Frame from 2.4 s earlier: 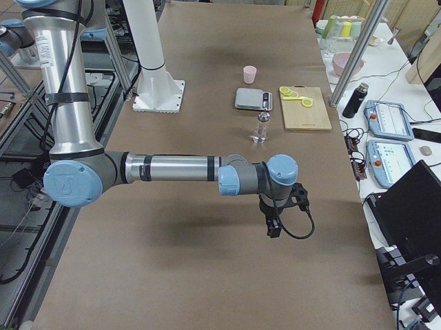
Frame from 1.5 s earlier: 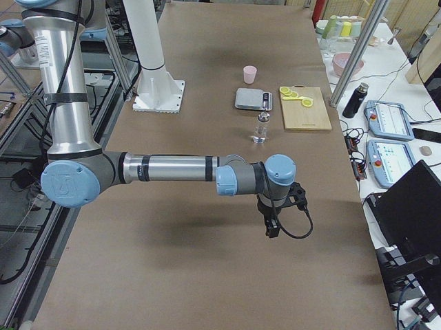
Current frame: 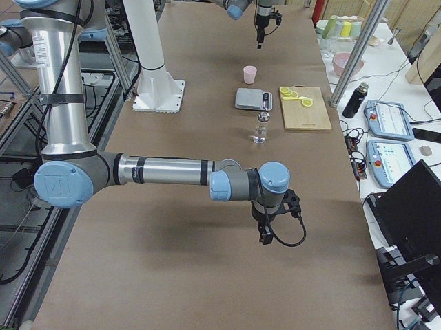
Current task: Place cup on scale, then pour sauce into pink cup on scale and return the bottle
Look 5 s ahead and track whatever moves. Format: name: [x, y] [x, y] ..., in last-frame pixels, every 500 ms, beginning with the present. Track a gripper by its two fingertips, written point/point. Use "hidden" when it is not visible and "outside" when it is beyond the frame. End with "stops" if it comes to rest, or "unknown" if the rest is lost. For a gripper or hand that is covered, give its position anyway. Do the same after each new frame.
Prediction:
pink cup: [249, 74] [249, 74] [249, 74] [249, 74] [249, 74] [250, 74] [252, 72] [254, 71] [253, 78] [252, 84] [252, 89]
robot's left gripper: [255, 47]/[256, 54] [251, 56]/[252, 63] [252, 61]/[255, 68] [251, 64]/[253, 71] [249, 67]/[250, 73] [248, 71]/[248, 74] [249, 71]/[249, 71] [253, 68]/[253, 68] [252, 74]/[252, 74] [248, 82]/[248, 83] [250, 87]/[250, 87]

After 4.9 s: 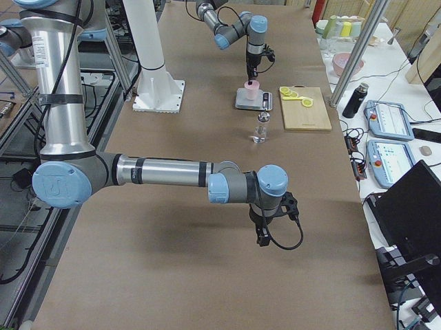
robot's left gripper: [250, 86]/[250, 87] [250, 86]/[251, 88] [250, 76]/[252, 83] [252, 55]/[253, 63] [258, 38]/[257, 44] [261, 30]/[260, 36] stops
robot's right gripper: [254, 218]/[260, 242] [253, 218]/[260, 242] [254, 217]/[260, 241] [260, 193]/[269, 215] [263, 161]/[276, 180] [259, 160]/[272, 177] [258, 146]/[270, 159] [250, 137]/[260, 150] [242, 129]/[252, 140] [243, 126]/[252, 136] [247, 127]/[256, 138]

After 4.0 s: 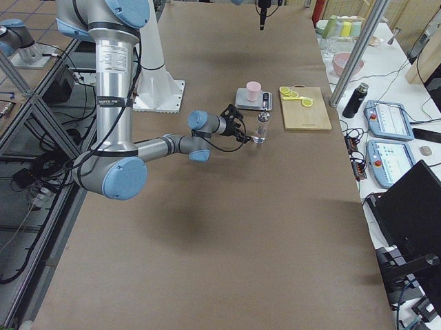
robot's right gripper: [242, 128]/[251, 139] [243, 126]/[252, 136] [247, 127]/[256, 138] [251, 128]/[260, 138] [253, 127]/[261, 138] [254, 128]/[262, 138] [255, 127]/[263, 137] [259, 126]/[266, 136] [260, 127]/[267, 136] [261, 127]/[268, 136] [263, 123]/[269, 131]

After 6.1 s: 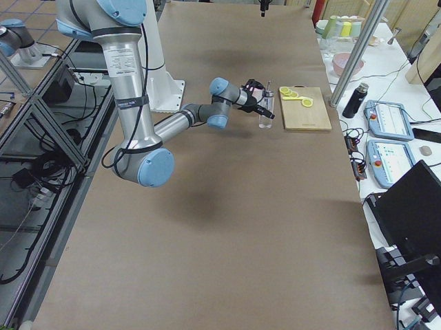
clear glass sauce bottle: [267, 109] [261, 104] [261, 102] [261, 101] [262, 99] [264, 99] [266, 98] [266, 98] [265, 97] stops
robot's left gripper: [265, 14]/[262, 20] [261, 9]/[257, 15] [259, 8]/[255, 13] [258, 8]/[254, 13] [258, 8]/[254, 13] [258, 7]/[254, 12] [258, 6]/[254, 12] stops
robot's right gripper: [266, 114]/[274, 118] [262, 114]/[270, 113] [255, 110]/[263, 107] [257, 110]/[265, 105] [263, 108]/[271, 102] [267, 106]/[275, 99] [268, 106]/[276, 98] [268, 107]/[275, 99] [266, 107]/[274, 99] [265, 104]/[273, 95] [264, 101]/[272, 91]

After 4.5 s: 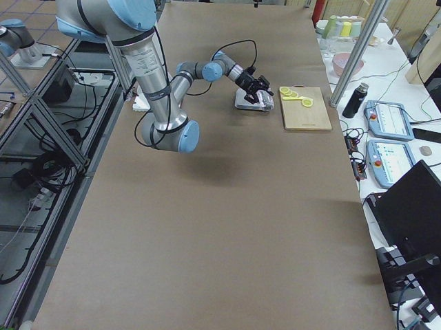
clear glass sauce bottle: [264, 97] [263, 95] [262, 94] [261, 92] [260, 89] [260, 86] [261, 85] [262, 84] [264, 83] [267, 82] [268, 85]
robot's right gripper: [266, 105]/[273, 96] [264, 101]/[272, 92] [263, 98]/[271, 89] [262, 99]/[270, 90] [261, 99]/[269, 89] [262, 95]/[270, 85] [262, 95]/[270, 86] [260, 97]/[268, 93] [260, 94]/[269, 91] [265, 92]/[273, 92] [268, 94]/[275, 96]

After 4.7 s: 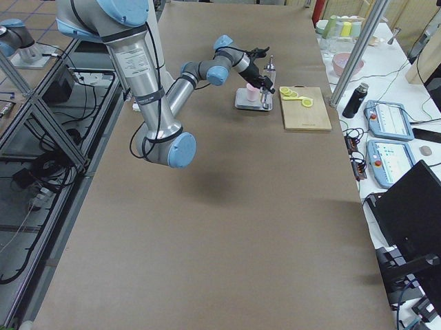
clear glass sauce bottle: [268, 81] [268, 89] [269, 97] [267, 110] [264, 124] [262, 127] [259, 128] [255, 128] [253, 129] stops
robot's right gripper: [267, 92]/[275, 94] [268, 96]/[274, 100] [268, 101]/[273, 108] [268, 117]/[273, 125] [265, 124]/[269, 133] [261, 129]/[265, 138] [258, 129]/[262, 138] [255, 129]/[259, 137] [254, 129]/[258, 137] [254, 128]/[258, 138] [253, 125]/[258, 138]

